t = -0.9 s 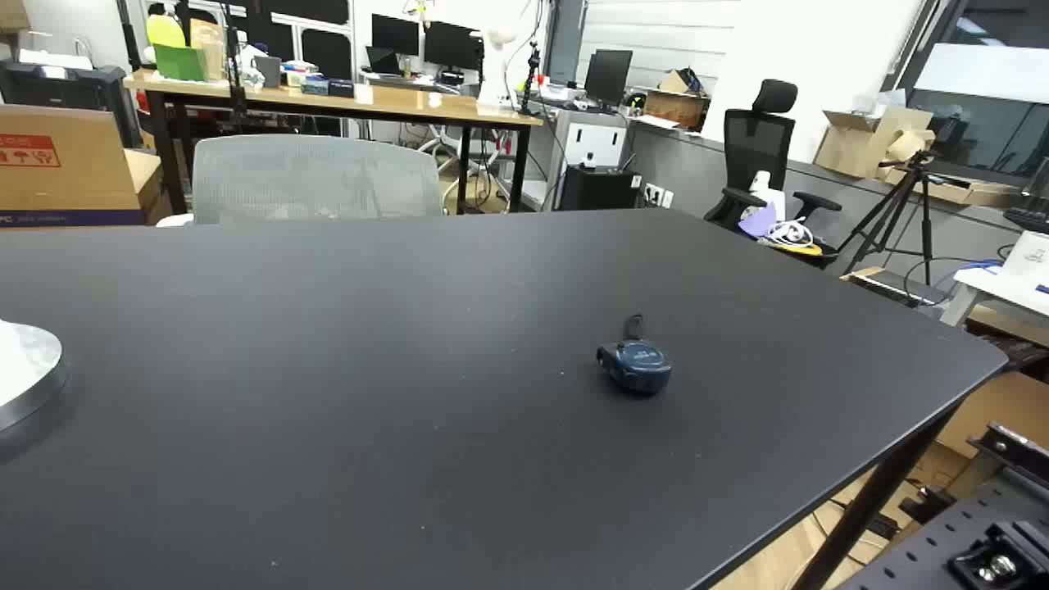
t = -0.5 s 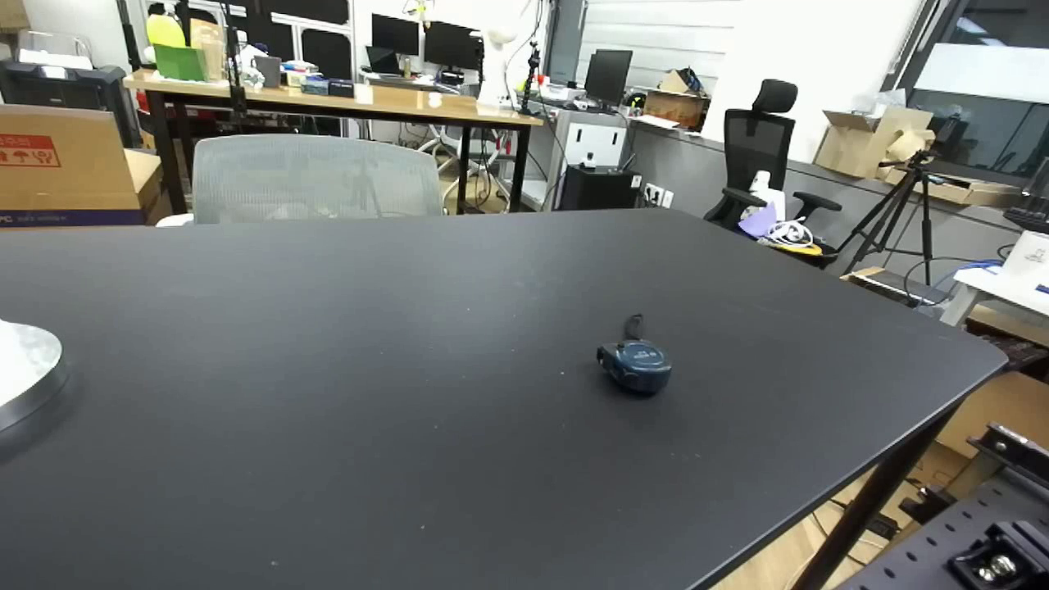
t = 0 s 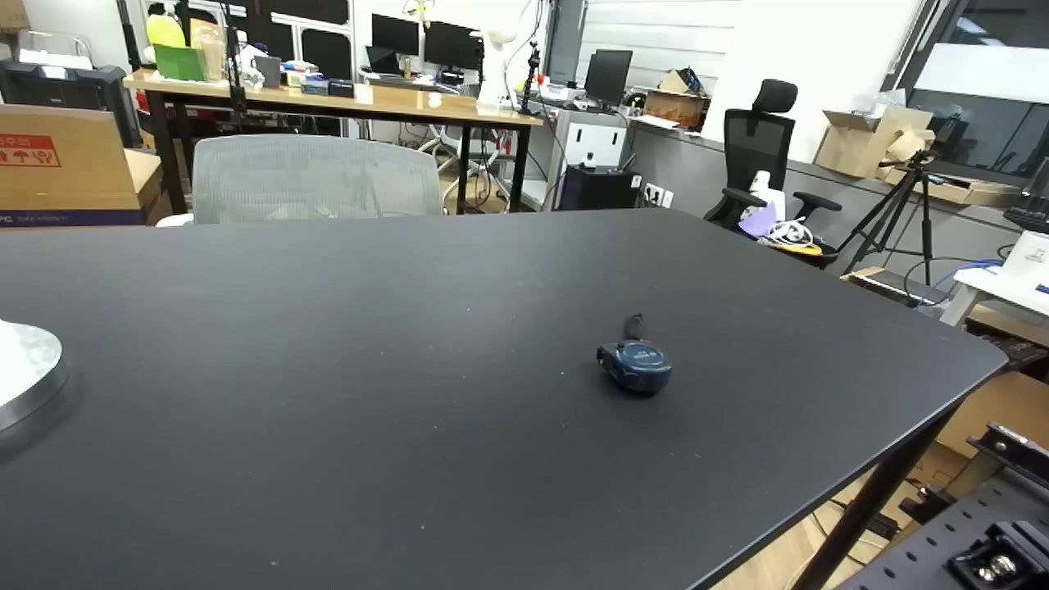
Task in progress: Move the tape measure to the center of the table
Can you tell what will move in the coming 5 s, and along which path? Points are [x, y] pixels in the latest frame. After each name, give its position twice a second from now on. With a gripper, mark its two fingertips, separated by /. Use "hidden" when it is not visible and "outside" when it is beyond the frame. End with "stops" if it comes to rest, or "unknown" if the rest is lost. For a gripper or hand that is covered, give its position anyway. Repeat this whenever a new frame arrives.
dark blue tape measure: [636, 365] [636, 365] [636, 365] [636, 365] [636, 365] [636, 365] [636, 365] [637, 365] [630, 355] [600, 314] [578, 291]
gripper: outside outside [653, 112]/[580, 101] [688, 197]/[622, 201] [691, 206]/[624, 212] [690, 271]/[624, 282] [677, 324]/[612, 337] [672, 356]/[610, 371] [659, 361]/[614, 372] [625, 319]/[580, 326] [591, 290]/[548, 294]

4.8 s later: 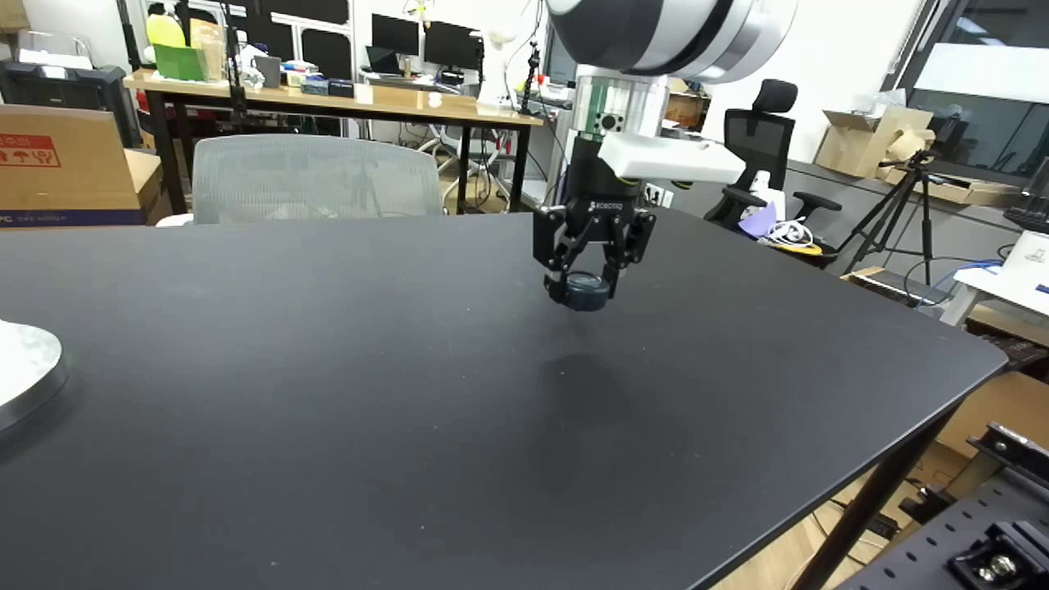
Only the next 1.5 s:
dark blue tape measure: [582, 290] [572, 293] [563, 297] [554, 300]
gripper: [603, 295]/[559, 299] [580, 297]/[538, 303] [578, 298]/[525, 307] [587, 284]/[526, 294]

